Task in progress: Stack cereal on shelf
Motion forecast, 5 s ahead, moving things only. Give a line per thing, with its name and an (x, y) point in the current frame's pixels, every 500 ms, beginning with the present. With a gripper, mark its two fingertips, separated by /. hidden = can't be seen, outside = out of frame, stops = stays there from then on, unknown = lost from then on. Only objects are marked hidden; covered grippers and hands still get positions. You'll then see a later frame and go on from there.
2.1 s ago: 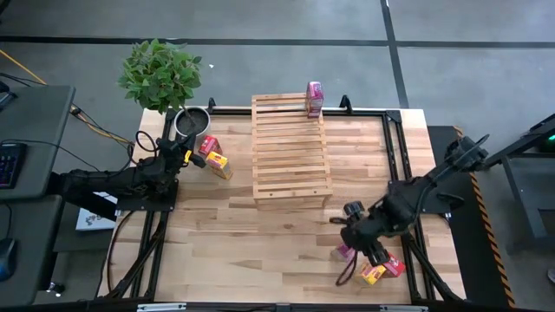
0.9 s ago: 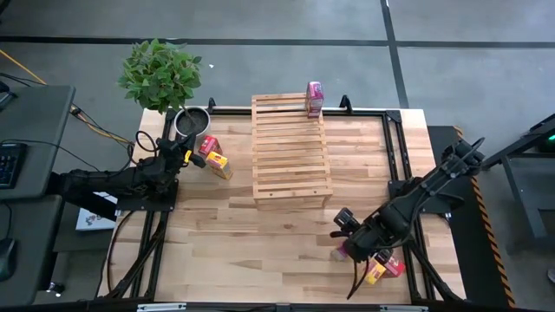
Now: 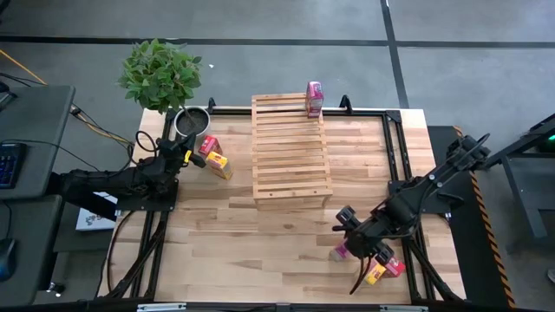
pink cereal box: (343, 251) (343, 251) (343, 251) (343, 251) (343, 251) (343, 251) (334, 233) (313, 187) (291, 142) hidden (292, 103)
robot's right gripper: (356, 251)/(346, 239) (358, 255)/(347, 244) (357, 252)/(343, 236) (360, 252)/(345, 236) (358, 253)/(344, 237) (355, 255)/(341, 240) (353, 254)/(340, 240) (353, 263)/(345, 256) (300, 182)/(301, 170) (284, 108)/(290, 100) (294, 104)/(300, 98)

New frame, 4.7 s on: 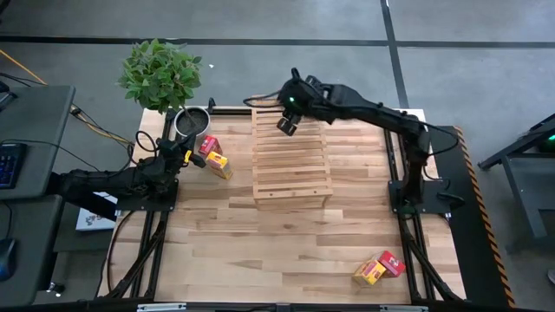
robot's right gripper: (286, 107)/(291, 99) (293, 105)/(300, 100) (293, 104)/(301, 101) (293, 103)/(301, 100) (290, 101)/(301, 96) (288, 93)/(300, 89) (279, 81)/(289, 77) (278, 98)/(278, 98) (280, 92)/(280, 92) (279, 90)/(279, 90) (272, 98)/(272, 98)

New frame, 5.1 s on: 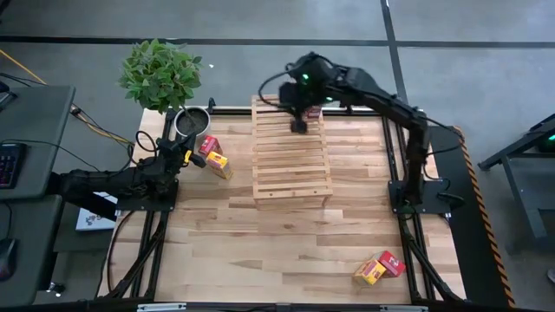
robot's left gripper: (195, 133)/(195, 133) (195, 133)/(195, 133) (195, 133)/(195, 133) (195, 133)/(195, 133) (211, 150)/(211, 150) (220, 153)/(223, 164) (221, 158)/(216, 174) (222, 151)/(215, 165) (221, 154)/(214, 167) (220, 160)/(214, 172) (217, 164)/(214, 169)
robot's right gripper: (278, 111)/(278, 111) (322, 181)/(322, 181) (326, 194)/(326, 194) (315, 164)/(315, 164) (315, 155)/(315, 155) stops

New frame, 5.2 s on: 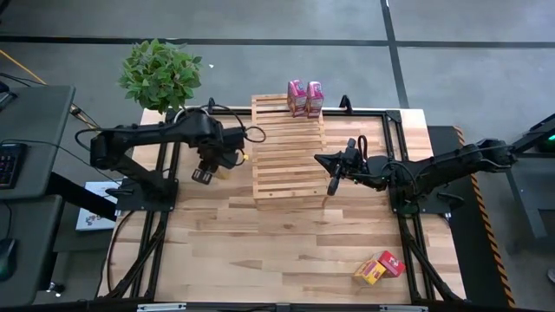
yellow cereal box: (219, 166) (250, 132) (298, 134) (303, 132) (306, 130) (302, 126) (301, 123) stops
robot's left gripper: (215, 161)/(213, 167) (240, 125)/(239, 133) (288, 127)/(285, 135) (294, 129)/(291, 136) (302, 121)/(297, 133) (308, 115)/(304, 128) (309, 111)/(305, 125) (297, 93)/(296, 108) (276, 105)/(273, 117) (273, 103)/(273, 114) (271, 103)/(272, 113)
robot's right gripper: (315, 156)/(315, 156) (316, 150)/(316, 150) (330, 141)/(330, 141) (330, 142)/(330, 142) (331, 138)/(331, 138) (331, 138)/(331, 138) (331, 137)/(331, 137) (328, 136)/(328, 135) (315, 134)/(324, 121) (307, 135)/(316, 120) (299, 128)/(309, 113)

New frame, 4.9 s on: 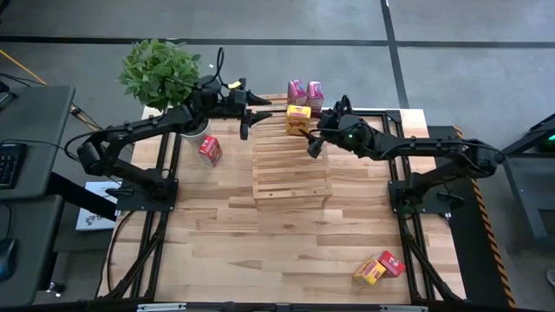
yellow cereal box: (298, 120) (297, 122) (300, 125) (302, 127) (318, 124) (320, 121) (319, 122) stops
robot's left gripper: (271, 104)/(272, 114) (275, 111)/(276, 120) (286, 118)/(287, 127) (285, 111)/(286, 120) (278, 105)/(278, 117) stops
robot's right gripper: (299, 129)/(309, 114) (297, 131)/(305, 115) (297, 132)/(304, 117) (298, 131)/(302, 123) (315, 127)/(320, 123) (316, 124)/(322, 122) (315, 124)/(321, 123) (313, 124)/(321, 123) (310, 124)/(322, 122) (307, 130)/(320, 126) (312, 131)/(325, 125)

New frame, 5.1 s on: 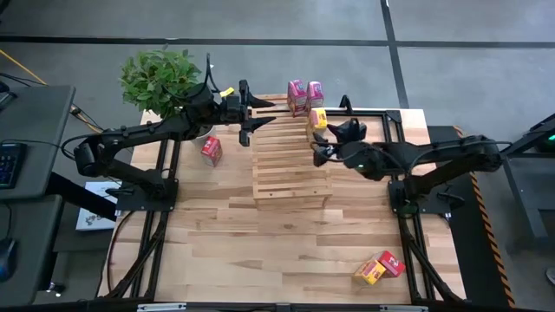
yellow cereal box: (369, 272) (369, 272) (369, 272) (369, 272) (369, 272) hidden hidden hidden (369, 272) (347, 243) (311, 195)
robot's left gripper: (275, 106)/(275, 117) (283, 160)/(278, 172) (263, 209)/(256, 219) (258, 216)/(252, 226) (259, 196)/(256, 207) (260, 185)/(258, 197) (260, 183)/(259, 195) (260, 181)/(259, 192) (260, 181)/(259, 192) (257, 171)/(258, 182) (244, 158)/(246, 169)
robot's right gripper: (313, 133)/(326, 126) (329, 138)/(340, 128) (326, 149)/(335, 137) (342, 215)/(344, 203) (360, 256)/(358, 240) (376, 279)/(368, 262) (381, 281)/(372, 266) (379, 282)/(369, 266) (377, 281)/(366, 267) (366, 283)/(358, 274) (308, 239)/(306, 231)

